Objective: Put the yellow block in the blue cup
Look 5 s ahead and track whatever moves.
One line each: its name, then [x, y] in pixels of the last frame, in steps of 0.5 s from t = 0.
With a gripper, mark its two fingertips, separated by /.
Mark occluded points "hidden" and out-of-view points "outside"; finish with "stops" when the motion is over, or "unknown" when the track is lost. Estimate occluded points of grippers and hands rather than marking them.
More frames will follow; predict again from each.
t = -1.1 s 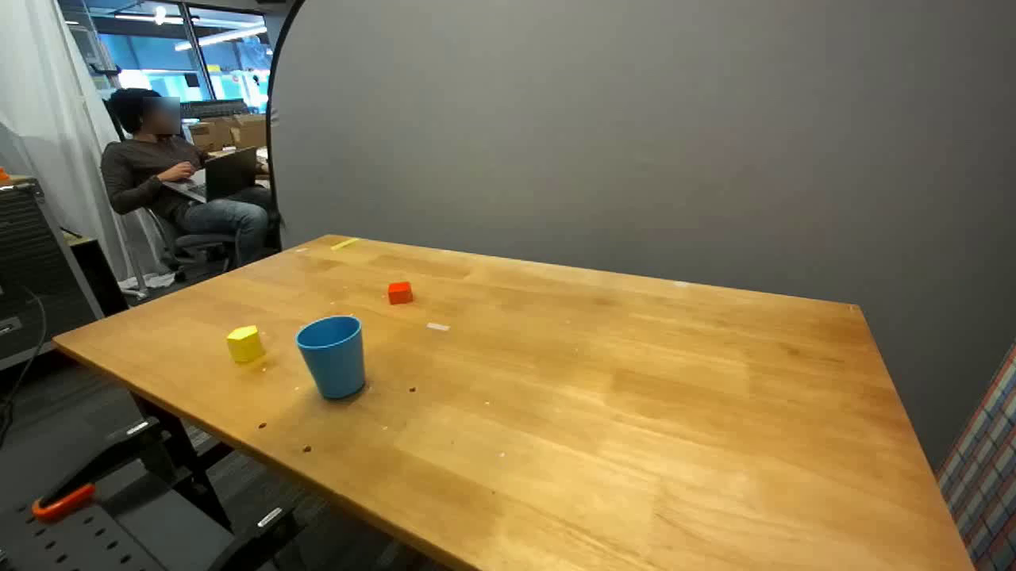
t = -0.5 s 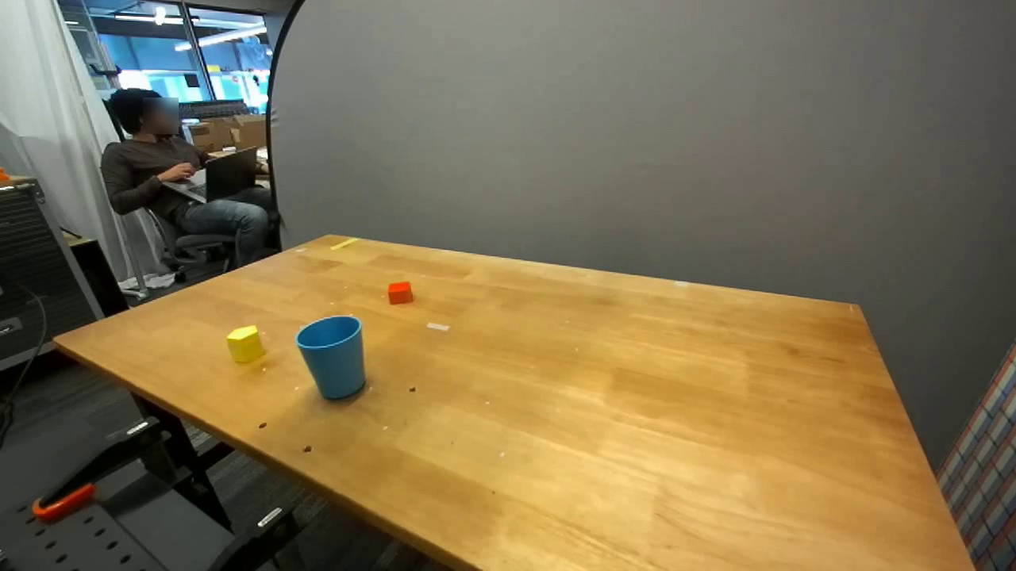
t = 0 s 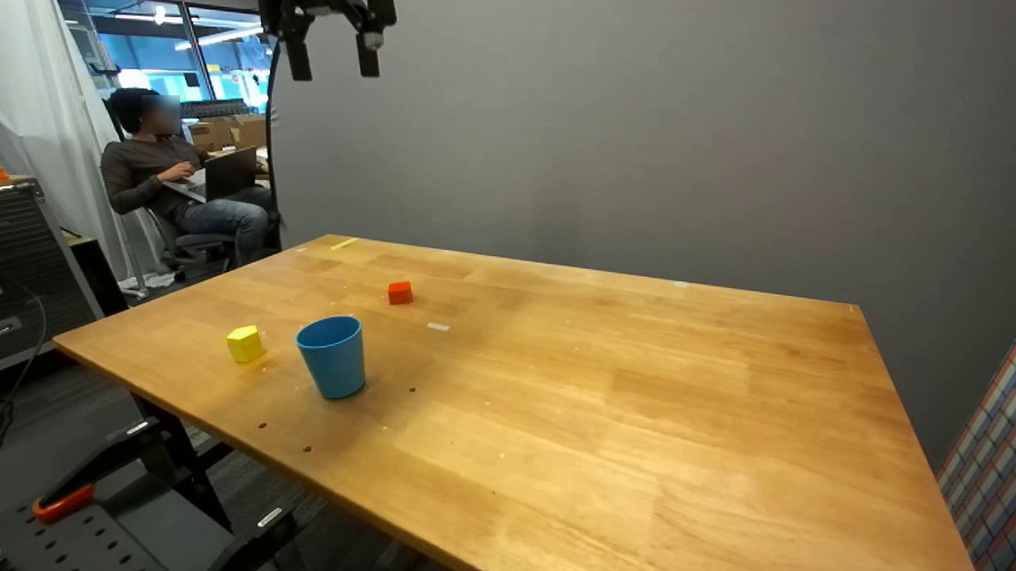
yellow hexagonal block: [244, 344] [244, 344] [244, 344] [244, 344] [244, 344] [244, 344] [244, 344] [246, 345] [260, 330] [283, 301] [304, 286]
gripper: [371, 77]/[307, 82] [382, 173]/[328, 163] [368, 217]/[313, 204] [363, 225]/[307, 211] [312, 263]/[255, 250] [284, 298]/[226, 292] [289, 323]/[232, 322] [273, 343]/[221, 339] [279, 347]/[256, 345] [297, 329]/[276, 326] [338, 269]/[319, 266]

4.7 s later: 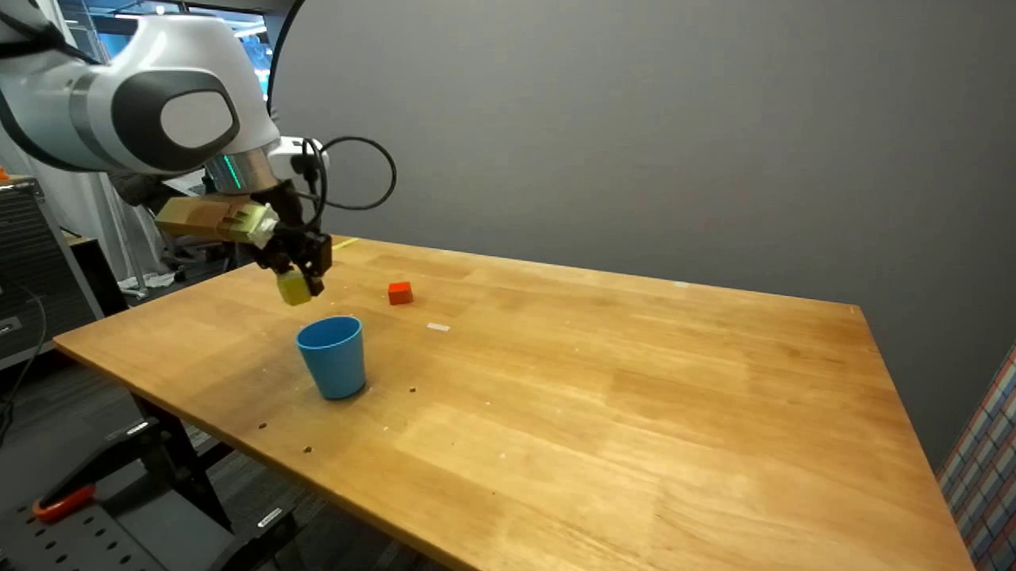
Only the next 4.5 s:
yellow hexagonal block: [294, 287] [312, 284] [331, 282] [345, 289] [346, 301] [340, 307] hidden hidden hidden hidden
gripper: [315, 294]/[295, 292] [356, 268]/[338, 264] [360, 287]/[345, 278] [368, 300]/[355, 289] [369, 314]/[357, 301] [363, 321]/[351, 307] [362, 328]/[345, 305] [364, 328]/[334, 294] [334, 317]/[290, 293] [274, 281]/[216, 261]

